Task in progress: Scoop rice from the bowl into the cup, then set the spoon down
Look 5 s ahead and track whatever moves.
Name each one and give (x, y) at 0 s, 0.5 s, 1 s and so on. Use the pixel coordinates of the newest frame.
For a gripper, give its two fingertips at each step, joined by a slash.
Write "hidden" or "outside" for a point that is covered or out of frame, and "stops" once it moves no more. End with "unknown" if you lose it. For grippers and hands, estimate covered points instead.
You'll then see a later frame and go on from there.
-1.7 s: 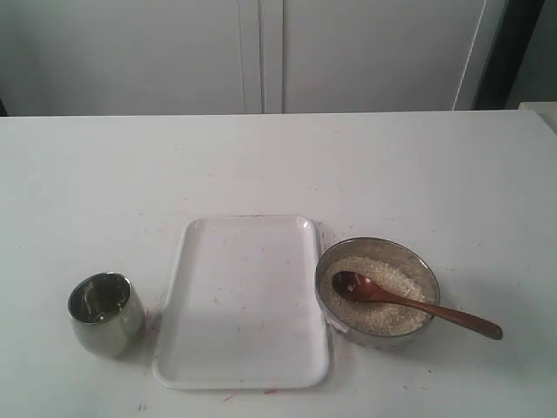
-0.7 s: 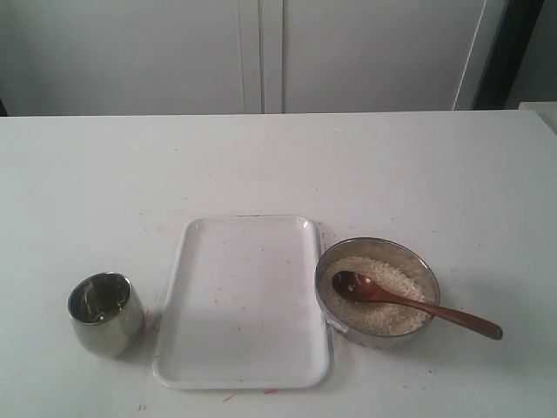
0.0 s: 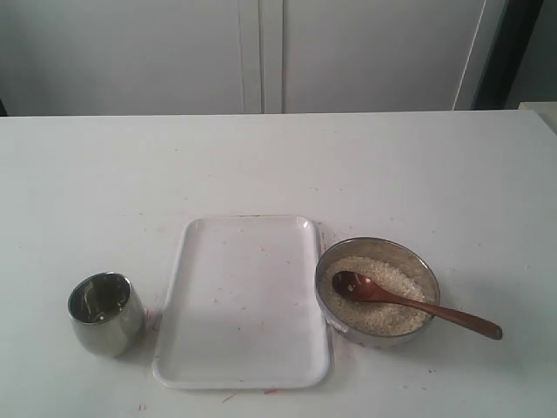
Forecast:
robot's right gripper: outside outside outside (491, 288)/(493, 285) (465, 342)/(492, 290) (457, 338)/(477, 284) (456, 343)/(472, 290) (450, 358)/(462, 306) (448, 352)/(459, 307) (451, 346)/(459, 313) (457, 335)/(462, 317)

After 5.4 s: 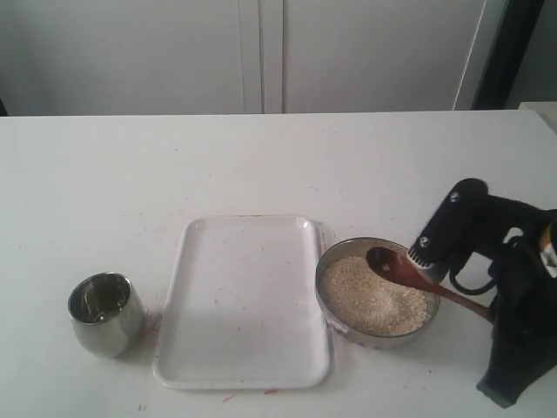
brown wooden spoon: (448, 294) (464, 299) (464, 266) (447, 271) (453, 289) (450, 292) (428, 300) (416, 300) (416, 302) (417, 312) (433, 317)
robot's right gripper: (504, 343)/(513, 325) (519, 372)/(534, 357) outside (496, 285)/(497, 265) (491, 293)/(491, 274) (491, 298)/(492, 280) (483, 321)/(484, 301) (461, 325)/(463, 305) (459, 337)/(466, 319) (459, 363)/(468, 346) (465, 355)/(475, 338)

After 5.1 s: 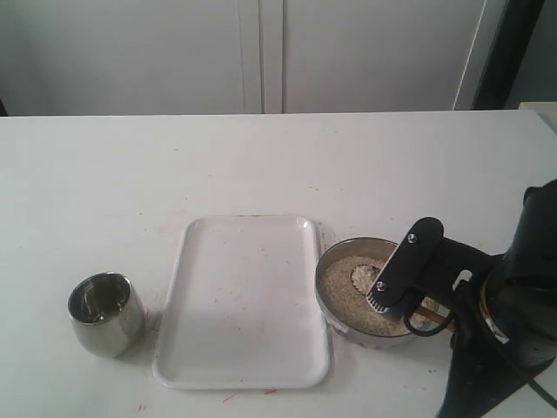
brown wooden spoon: (437, 318) (317, 310) (198, 302) (149, 294) (148, 287) (146, 280) (155, 275) (154, 266) (156, 261) (158, 263) (156, 258)
robot's right gripper: (476, 359)/(486, 341) (414, 289)/(426, 271) (220, 317)/(230, 296) (198, 322)/(207, 302) (200, 301)/(205, 282) (192, 286)/(195, 267) (221, 291)/(224, 271) (203, 280)/(206, 261) (206, 276)/(208, 256) (204, 268)/(205, 249) (206, 266)/(207, 248)

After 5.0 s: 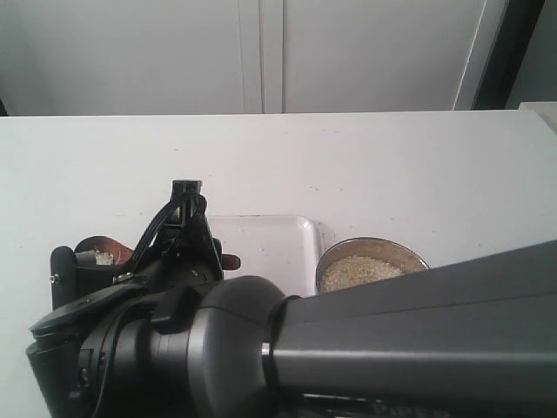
brown wooden spoon: (156, 258) (158, 264) (163, 266) (162, 262) (162, 259) (163, 257) (159, 252) (150, 242) (159, 240) (196, 255) (229, 266)
robot's right gripper: (206, 266)/(207, 248) (201, 268)/(202, 250) (211, 268)/(212, 251) (226, 267)/(226, 250) (210, 273)/(209, 256) (211, 263)/(210, 246) (211, 257)/(209, 240) (207, 240)/(205, 224) (200, 230)/(198, 214) (244, 278)/(247, 261) (275, 330)/(295, 320)

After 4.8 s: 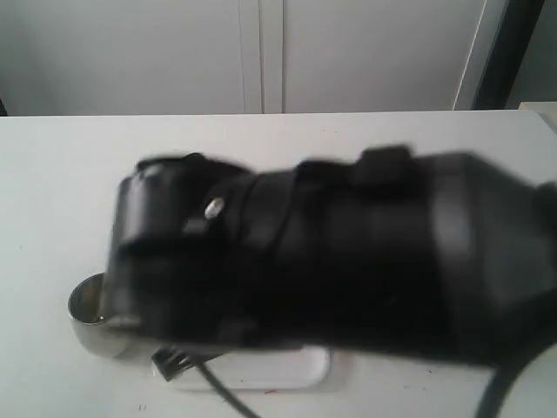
brown wooden spoon: (218, 257) (246, 280) (252, 285) (251, 286) (252, 289) (250, 290) (249, 293) (249, 296) (249, 298) stops
robot's right gripper: (265, 301)/(282, 286) (239, 346)/(260, 340) (248, 312)/(265, 311) (243, 316)/(259, 314) (250, 324)/(266, 322) (248, 323)/(264, 321) (252, 329)/(268, 327) (241, 326)/(262, 324) (211, 303)/(234, 296) (294, 280)/(319, 265) (417, 291)/(443, 272)

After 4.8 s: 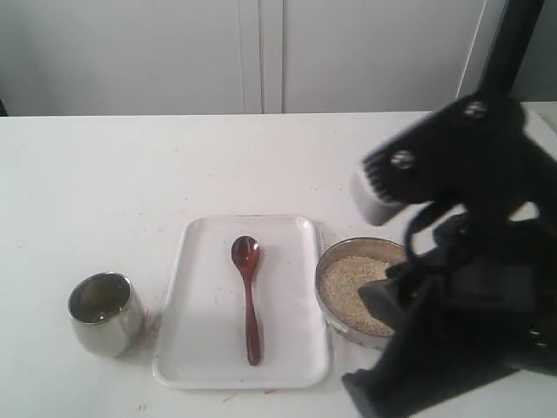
robot's right gripper: (370, 301)/(396, 281) (444, 235)/(470, 216) (454, 169)/(480, 154) outside outside outside outside outside outside outside outside

